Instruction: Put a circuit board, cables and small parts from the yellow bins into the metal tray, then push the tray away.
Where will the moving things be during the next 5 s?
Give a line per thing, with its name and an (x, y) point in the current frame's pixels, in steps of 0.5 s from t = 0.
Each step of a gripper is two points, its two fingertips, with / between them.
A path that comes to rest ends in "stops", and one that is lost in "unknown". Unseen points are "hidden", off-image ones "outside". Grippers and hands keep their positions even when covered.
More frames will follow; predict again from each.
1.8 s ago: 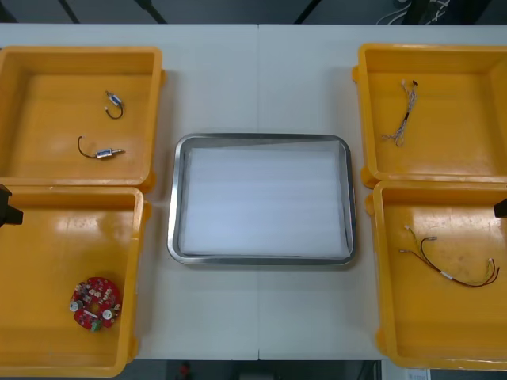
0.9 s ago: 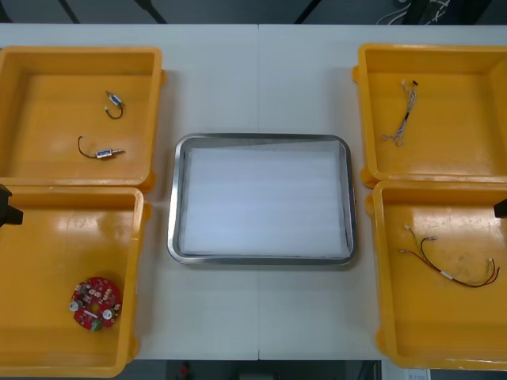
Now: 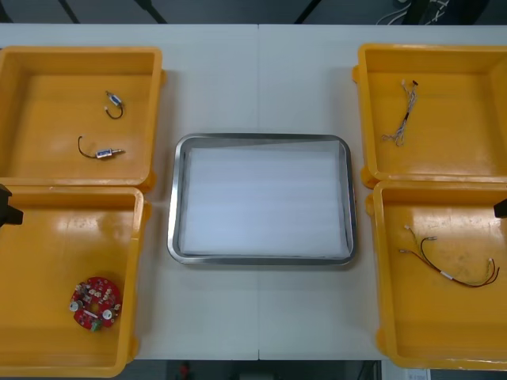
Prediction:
left gripper: (22, 218)/(11, 194) (22, 218)/(11, 194) (22, 218)/(11, 194) (22, 218)/(11, 194) (15, 231)/(6, 206) (20, 248)/(10, 228) (36, 263)/(24, 249) (58, 276)/(44, 266) (75, 291)/(61, 282) (81, 301)/(67, 293) (86, 306)/(70, 299)
right gripper: (495, 211)/(505, 191) (495, 211)/(505, 191) (495, 211)/(505, 191) (495, 211)/(505, 191) (493, 225)/(505, 203) (492, 250)/(505, 229) (488, 265)/(501, 242) (462, 273)/(475, 250) (446, 281)/(460, 261) (445, 287)/(458, 266) (443, 288)/(456, 268)

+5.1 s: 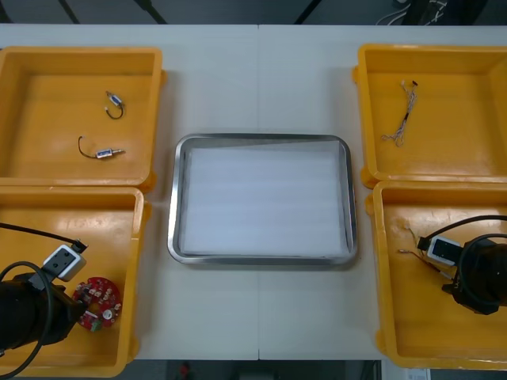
round red circuit board: (96, 304) (96, 304) (96, 304) (96, 304) (95, 304) (94, 304) (89, 306) (60, 272) (32, 249) (24, 208) (61, 180)
red, black and yellow cable: (450, 264) (449, 264) (454, 254) (477, 249) (490, 241) (483, 223) (466, 214) (455, 207) (455, 203) stops
left gripper: (87, 307)/(71, 300) (87, 311)/(71, 302) (89, 314)/(71, 303) (88, 313)/(72, 303) (88, 310)/(74, 302) (87, 306)/(78, 301) (82, 306)/(76, 302) (51, 274)/(44, 270) (21, 252)/(15, 248) (13, 214)/(8, 207) (50, 184)/(47, 177)
right gripper: (442, 288)/(455, 268) (446, 277)/(449, 272) (457, 265)/(460, 260) (485, 260)/(488, 254) (499, 251)/(502, 245) (491, 232)/(494, 227) (469, 219)/(473, 214) (458, 211)/(462, 207) (458, 207)/(462, 202) stops

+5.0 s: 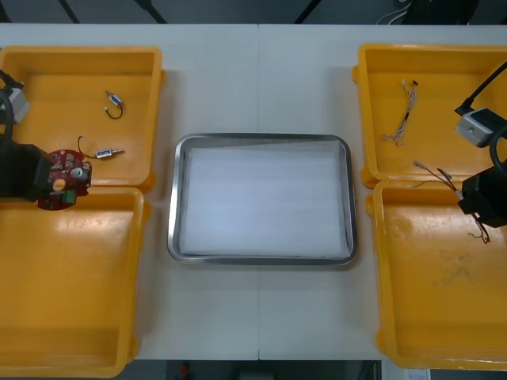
round red circuit board: (61, 180) (111, 168) (165, 171) (189, 194) (203, 210) (214, 222) (217, 225) stops
red, black and yellow cable: (455, 199) (455, 199) (455, 199) (455, 199) (455, 199) (455, 199) (455, 199) (455, 199) (448, 205) (410, 208) (364, 209)
left gripper: (50, 184)/(47, 177) (101, 171)/(98, 165) (156, 173)/(153, 167) (181, 195)/(178, 188) (195, 210)/(192, 204) (206, 222)/(203, 215) (213, 226)/(199, 217) (219, 219)/(194, 210) (190, 187)/(160, 178) (143, 157)/(112, 155) (95, 130)/(61, 135)
right gripper: (459, 204)/(463, 199) (459, 204)/(463, 199) (459, 204)/(463, 199) (459, 204)/(463, 199) (459, 204)/(463, 199) (459, 204)/(463, 199) (459, 204)/(463, 199) (459, 204)/(463, 199) (452, 211)/(455, 205) (414, 213)/(416, 208) (368, 214)/(370, 209)

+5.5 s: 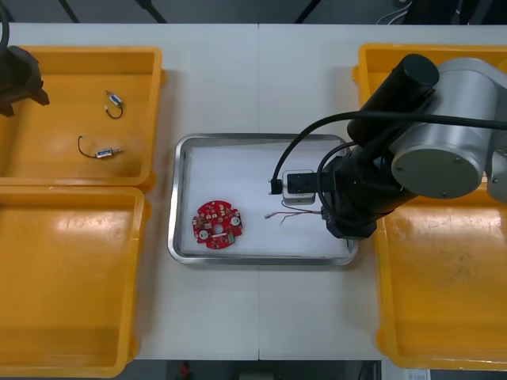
red, black and yellow cable: (318, 211) (311, 218) (303, 226) (297, 232) stops
left gripper: (46, 103)/(10, 115) (61, 93)/(28, 105) (75, 84)/(46, 95) (89, 77)/(63, 88) (100, 83)/(76, 95) (110, 88)/(89, 101) (116, 92)/(97, 105) (117, 92)/(99, 106) (121, 93)/(102, 107) (123, 95)/(106, 107) (121, 98)/(109, 106)
right gripper: (323, 215)/(324, 210) (324, 221)/(325, 209) (324, 227)/(326, 209) (333, 223)/(337, 202) (373, 184)/(389, 171) (413, 144)/(440, 140) (431, 111)/(465, 114) (418, 101)/(449, 106) (408, 111)/(436, 117) (399, 117)/(426, 124) (393, 117)/(419, 124)

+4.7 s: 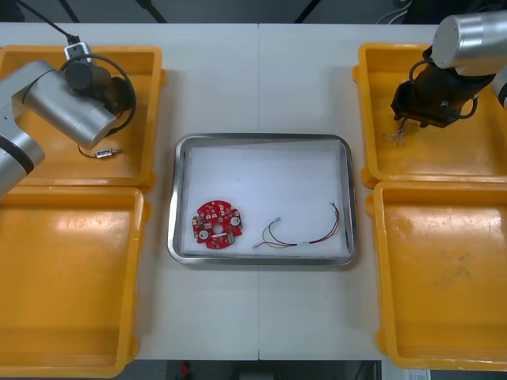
small solenoid with black wire: (115, 104) hidden hidden hidden hidden hidden (136, 128) (196, 151) hidden hidden hidden
black and white twisted cable: (404, 115) (404, 115) (404, 115) (408, 114) (424, 109) (440, 104) (451, 102) (446, 114) (444, 120) stops
left gripper: (124, 96)/(107, 108) (120, 98)/(110, 105) (117, 98)/(110, 103) (111, 98)/(104, 104) (117, 105)/(110, 111) (122, 112)/(115, 118) (139, 122)/(131, 128) (198, 144)/(191, 150) (218, 161)/(210, 166) (223, 170)/(216, 176) (227, 173)/(218, 181)
right gripper: (396, 119)/(422, 127) (393, 117)/(417, 123) (398, 119)/(411, 123) (406, 119)/(411, 121) (423, 111)/(428, 113) (440, 103)/(445, 104) (452, 98)/(457, 100) (446, 111)/(451, 113) (444, 116)/(449, 119) stops

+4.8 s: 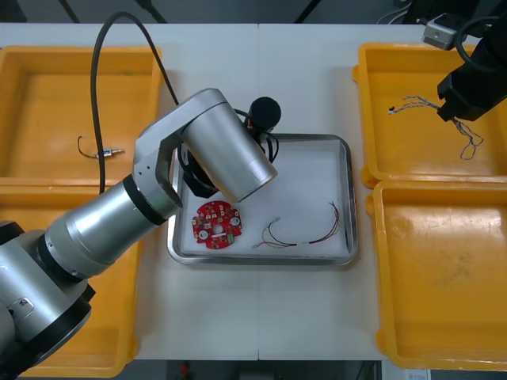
black and white twisted cable: (442, 121) (442, 121) (440, 120) (428, 119) (392, 124) (340, 144) (306, 168) (295, 177) (293, 182) stops
left gripper: (226, 174)/(219, 180) (229, 172)/(216, 182) (227, 163)/(208, 177) (198, 131)/(174, 147) (153, 106)/(121, 122) (116, 112)/(81, 119) (99, 118)/(66, 114) (101, 111)/(69, 121) (97, 107)/(73, 127) (95, 113)/(81, 138) (100, 126)/(91, 152)
right gripper: (443, 117)/(448, 120) (443, 117)/(448, 120) (440, 117)/(446, 120) (428, 115)/(434, 119) (392, 119)/(397, 123) (340, 136)/(342, 141) (305, 162)/(307, 168) (294, 174)/(295, 179) (293, 174)/(294, 190) (301, 162)/(302, 186) (341, 128)/(336, 158)

